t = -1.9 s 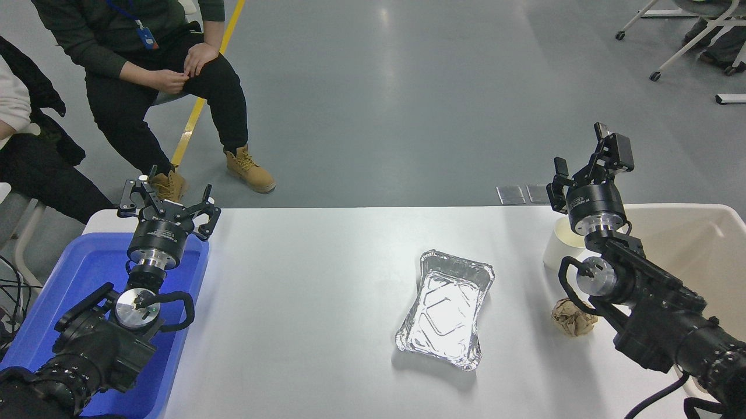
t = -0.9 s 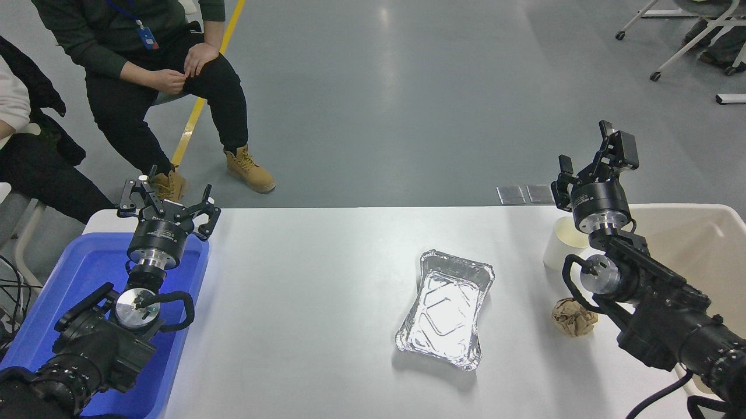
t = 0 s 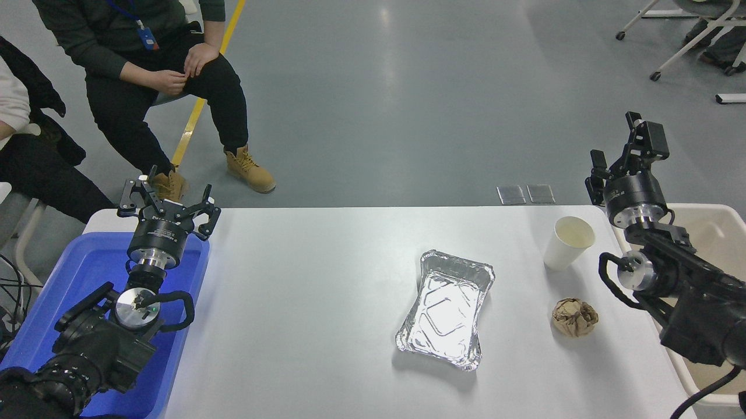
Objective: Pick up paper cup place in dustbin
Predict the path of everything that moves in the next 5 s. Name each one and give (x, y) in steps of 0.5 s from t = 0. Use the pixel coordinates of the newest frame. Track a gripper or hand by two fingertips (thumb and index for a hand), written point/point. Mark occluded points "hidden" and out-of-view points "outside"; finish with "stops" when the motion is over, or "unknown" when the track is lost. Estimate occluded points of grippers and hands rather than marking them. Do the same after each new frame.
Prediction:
left hand: (186, 77)/(182, 87) (186, 78)/(182, 87) (187, 77)/(182, 87) (188, 78)/(183, 87) (188, 77)/(183, 87) (188, 77)/(183, 87) (188, 77)/(183, 87) (188, 80)/(182, 88) (129, 71)/(137, 80) (149, 94)/(155, 104) (160, 105)/(165, 115)
robot's right gripper: (629, 116)/(595, 151) (629, 91)/(622, 130) (583, 131)/(613, 152) (571, 138)/(614, 154) (574, 161)/(625, 168) (595, 209)/(648, 208) (579, 225)/(628, 226) (572, 236)/(618, 242) (570, 241)/(604, 246) (578, 249)/(581, 250) (571, 253)/(571, 253)

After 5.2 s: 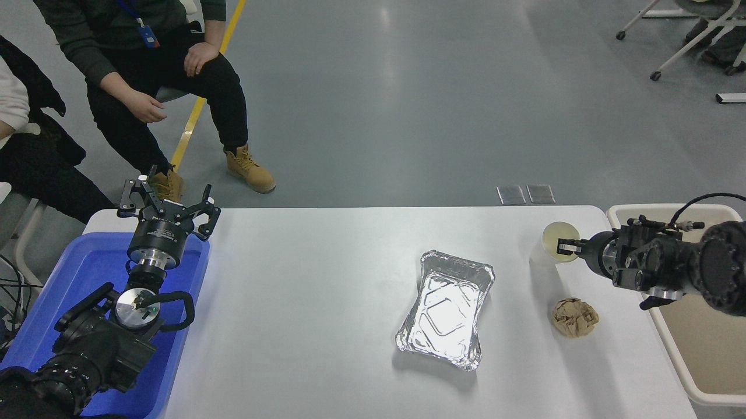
white paper cup: (556, 243) (596, 191) (639, 132) (692, 125) (735, 174) (743, 257) (741, 286) hidden hidden hidden hidden
robot's right gripper: (577, 243)/(577, 243) (624, 187)/(624, 187) (671, 130)/(671, 130) (721, 122)/(721, 122) outside outside outside outside (720, 160)/outside (646, 81)/(687, 107) (553, 103)/(597, 120)

